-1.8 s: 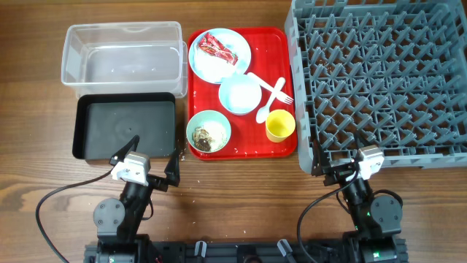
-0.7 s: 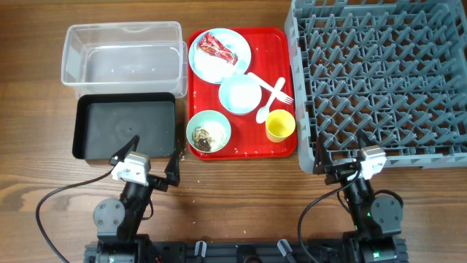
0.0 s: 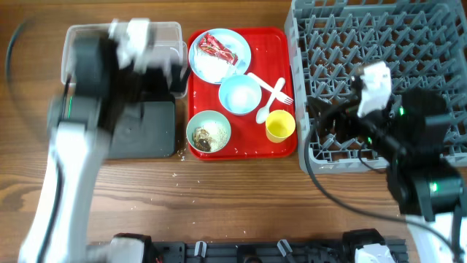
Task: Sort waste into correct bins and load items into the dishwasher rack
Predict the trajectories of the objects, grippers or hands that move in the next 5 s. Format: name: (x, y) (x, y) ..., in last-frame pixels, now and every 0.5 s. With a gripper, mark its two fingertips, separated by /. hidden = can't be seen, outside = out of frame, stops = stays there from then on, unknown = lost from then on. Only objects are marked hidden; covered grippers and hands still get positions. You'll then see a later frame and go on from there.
red wrapper: (217, 49) (217, 49) (184, 57) (151, 64) (123, 70) (117, 72) stops
crumpled white napkin: (216, 62) (217, 64) (195, 64) (173, 64) (155, 64) stops
green bowl: (209, 131) (209, 131) (209, 131) (209, 131) (209, 131) (209, 131) (204, 129) (180, 123) (156, 116) (152, 109) (151, 107)
rice and food scraps: (209, 137) (209, 137) (209, 137) (209, 137) (209, 137) (209, 137) (203, 136) (173, 135) (142, 133) stops
robot's left gripper: (152, 58)/(191, 62) (208, 58)/(238, 47) (225, 65)/(225, 65) (182, 44)/(182, 44) (128, 65)/(160, 49) (228, 116)/(251, 117) (229, 132)/(239, 132) (218, 112)/(218, 112) (156, 103)/(156, 103) (145, 94)/(145, 94) (128, 94)/(128, 93)
robot's right gripper: (305, 107)/(346, 89) (295, 103)/(330, 91) (292, 105)/(326, 95) (292, 104)/(326, 95) (292, 104)/(326, 95) (292, 102)/(326, 93) (292, 104)/(325, 96) stops

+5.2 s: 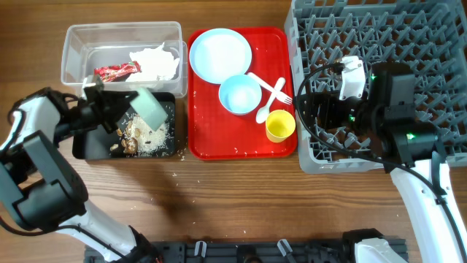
green bowl: (149, 108) (205, 127) (215, 129) (215, 129) (215, 129) (215, 129) (215, 129) (215, 129) (215, 129) (215, 129) (218, 134)
yellow cup: (280, 126) (280, 126) (280, 126) (277, 118) (259, 86) (254, 71) (291, 68) (325, 126) (329, 143) (325, 145) hidden
robot's left gripper: (137, 94)/(137, 94) (228, 124)/(228, 124) (237, 105)/(262, 109) (260, 118)/(268, 121) (237, 75)/(237, 75) (237, 73)/(237, 73) (236, 75)/(238, 70) (192, 84)/(213, 80) (190, 84)/(211, 80) (116, 87)/(142, 72) (110, 84)/(142, 67)
robot's right gripper: (292, 105)/(325, 97) (292, 104)/(325, 96) (297, 90)/(331, 81) (328, 96)/(367, 93) (292, 88)/(312, 79) (245, 95)/(251, 80) (269, 77)/(276, 70) (334, 132)/(358, 141) (316, 91)/(347, 99) (228, 125)/(240, 124) (240, 131)/(241, 131)

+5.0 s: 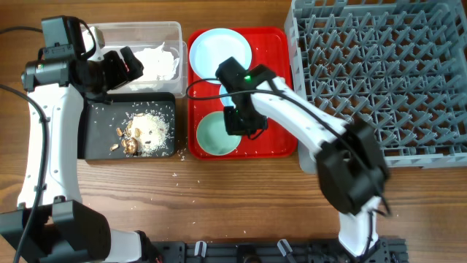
green bowl: (218, 134) hidden (338, 12) (316, 40) (312, 40) (312, 41) (312, 42) hidden (312, 42) stops
light blue bowl: (240, 94) (240, 94) (240, 94) (240, 94) (240, 94) (247, 97) (250, 101) (276, 61) (353, 52) (356, 58) (338, 69)
robot's right gripper: (240, 131)/(241, 131) (358, 3)/(358, 4) (351, 12)/(351, 12) (309, 31)/(326, 24) (245, 71)/(270, 67) (246, 105)/(260, 107) (264, 110)/(273, 111) (275, 78)/(275, 78) (389, 60)/(389, 60) (365, 47)/(365, 47) (346, 58)/(346, 58)

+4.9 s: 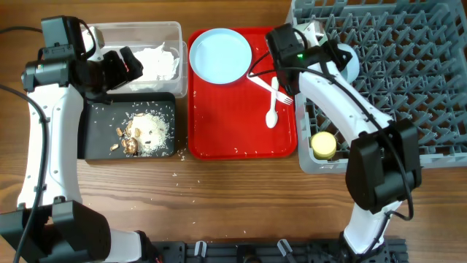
light blue bowl: (341, 64) (323, 89) hidden (318, 96) stops
light blue plate: (220, 56) (220, 56) (220, 56) (213, 64) (236, 57) (345, 6) (361, 25) (359, 40) stops
robot's right gripper: (350, 56)/(350, 56) (307, 75)/(321, 61) (225, 38)/(246, 37) (234, 75)/(242, 77) (247, 63)/(248, 63) outside (389, 6)/(390, 6) (346, 12)/outside (245, 68)/(280, 62) (262, 72)/(280, 65) (264, 87)/(274, 82)

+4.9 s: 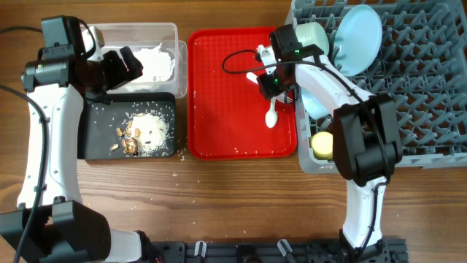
white plastic fork: (271, 88) (270, 99) hidden hidden (363, 111) hidden hidden hidden hidden (363, 111) (363, 111)
white plastic spoon: (273, 103) (269, 110) (269, 111) (269, 111) (269, 111) (285, 95) (312, 67) (336, 49) (347, 69) (358, 88) (363, 96)
robot's right gripper: (263, 88)/(276, 82) (268, 91)/(269, 90) (338, 72)/(339, 72) (358, 92)/(374, 125) (271, 86)/(301, 93) (254, 116)/(271, 124) (256, 117)/(256, 117) (351, 87)/(352, 87) (346, 91)/(361, 102) (333, 126)/(375, 125) (323, 141)/(367, 126)

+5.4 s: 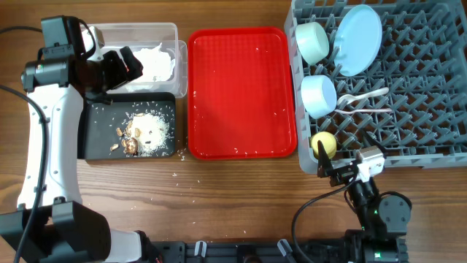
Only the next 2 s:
robot's left gripper: (109, 83)/(141, 66) (109, 83)/(141, 66) (120, 79)/(159, 87) (133, 135)/(171, 144) (131, 136)/(170, 145)

